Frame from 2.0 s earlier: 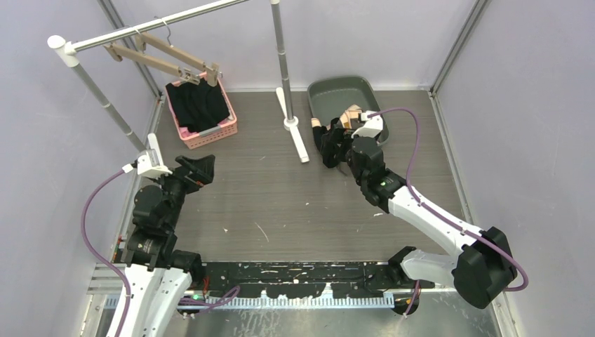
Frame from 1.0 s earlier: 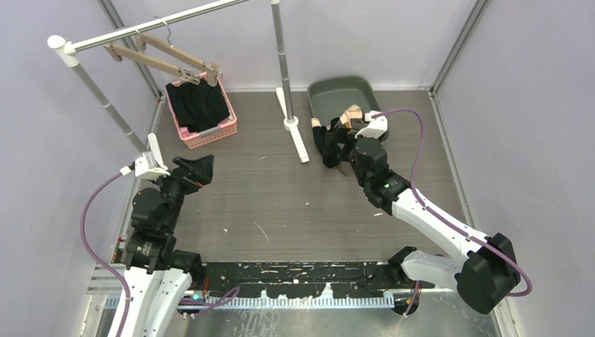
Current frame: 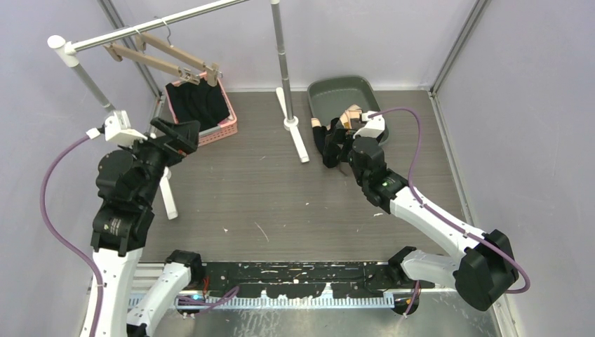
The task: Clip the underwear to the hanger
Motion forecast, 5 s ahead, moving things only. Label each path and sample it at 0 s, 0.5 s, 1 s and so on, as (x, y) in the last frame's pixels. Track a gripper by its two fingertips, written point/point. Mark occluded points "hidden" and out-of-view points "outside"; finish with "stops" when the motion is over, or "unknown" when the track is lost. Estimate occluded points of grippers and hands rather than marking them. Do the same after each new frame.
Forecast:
robot's left gripper: (174, 134)/(198, 120) (164, 101)/(190, 85) (160, 87)/(188, 70) (165, 80)/(196, 64) (159, 83)/(193, 69) (152, 88)/(186, 73) (151, 95)/(186, 80) (154, 92)/(183, 79) (160, 88)/(175, 81) (159, 88)/(170, 82) (163, 87)/(166, 86)

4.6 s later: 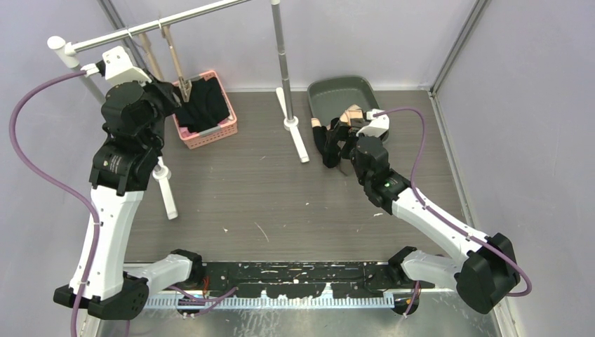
wooden clip hanger: (154, 64) (159, 65) (139, 78) (149, 82) (155, 95) (174, 117) (206, 131) (231, 136) (236, 133) stops
robot's left gripper: (163, 86)/(166, 84) (161, 89)/(164, 87) (142, 100)/(145, 99) (150, 109)/(153, 107) (151, 119)/(154, 117) (173, 141)/(176, 140) (199, 157)/(201, 156) (224, 162)/(226, 161) stops
robot's right gripper: (329, 131)/(357, 135) (330, 131)/(357, 135) (330, 131)/(357, 135) (330, 131)/(357, 135) (329, 132)/(357, 136) (329, 132)/(356, 136) (330, 132)/(357, 137) (340, 130)/(368, 135) (317, 121)/(340, 121) (309, 119)/(328, 119) (318, 123)/(335, 123)

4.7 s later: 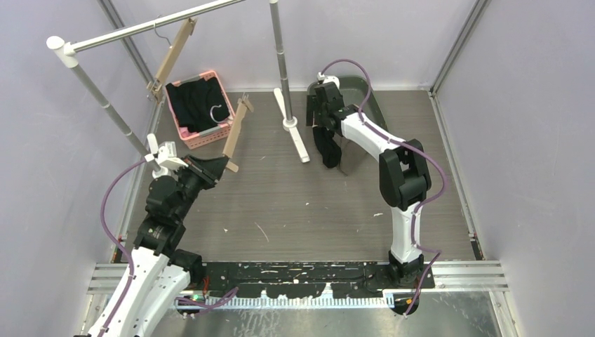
black underwear with beige waistband: (327, 142) (327, 142) (327, 142) (328, 142) (329, 142) (332, 132) (336, 125) (348, 130) (324, 135) (328, 174) (328, 174)
robot's right gripper: (311, 120)/(330, 119) (320, 124)/(336, 125) (319, 128)/(331, 128) (326, 132)/(330, 132) (332, 119)/(333, 119) (342, 103)/(343, 103) (349, 95)/(351, 95) (350, 90)/(352, 90) (350, 112)/(353, 112) (358, 159)/(374, 164) (306, 159)/(321, 156)

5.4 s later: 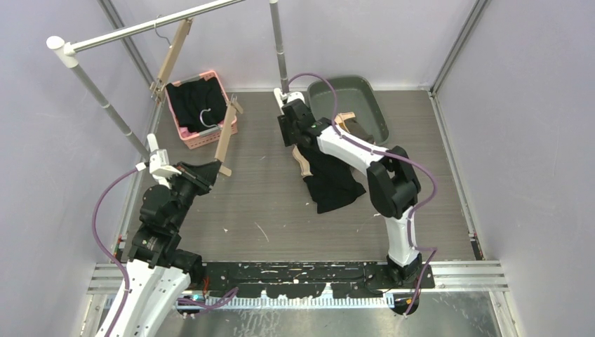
black underwear with beige waistband: (328, 174) (329, 174) (329, 174) (335, 178) (338, 177) (340, 178) stops
robot's right gripper: (289, 139)/(304, 134) (291, 146)/(304, 141) (298, 145)/(299, 145) (320, 134)/(321, 134) (366, 135)/(366, 136) (387, 147)/(394, 149) (339, 132)/(352, 132) (311, 154)/(323, 152) (309, 155)/(321, 151) (308, 153)/(320, 149) (310, 159)/(322, 154)

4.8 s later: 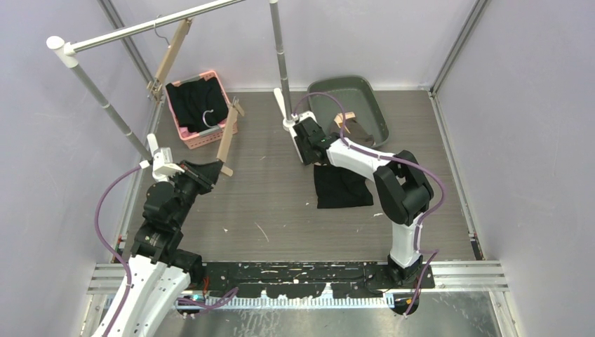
wooden clip hanger: (228, 134) (228, 134) (229, 134) (242, 138) (243, 138) (242, 137) stops
black underwear with beige waistband: (343, 181) (343, 181) (343, 181) (343, 181) (343, 181) (345, 181) (345, 181) (345, 189) (343, 202) stops
robot's right gripper: (309, 158)/(321, 153) (312, 159)/(322, 154) (312, 159)/(324, 152) (310, 147)/(324, 141) (313, 164)/(327, 160) (311, 180)/(323, 178) (313, 181)/(317, 181) (320, 200)/(320, 200) (318, 199)/(341, 195) (328, 186)/(349, 189) (323, 189)/(342, 193)

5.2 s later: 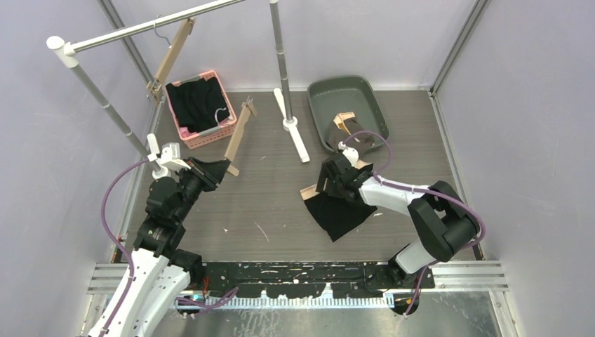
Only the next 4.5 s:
black underwear with beige waistband: (338, 200) (329, 189) (335, 196) (345, 209) (348, 212) (348, 212) (348, 212) (347, 209) (346, 206) (342, 207)
robot's right gripper: (320, 187)/(339, 191) (322, 177)/(324, 177) (336, 193)/(337, 193) (340, 196)/(356, 199) (325, 185)/(343, 188) (330, 187)/(349, 185) (332, 187)/(352, 185) (330, 190)/(349, 187) (333, 186)/(340, 185) (331, 189)/(332, 188)

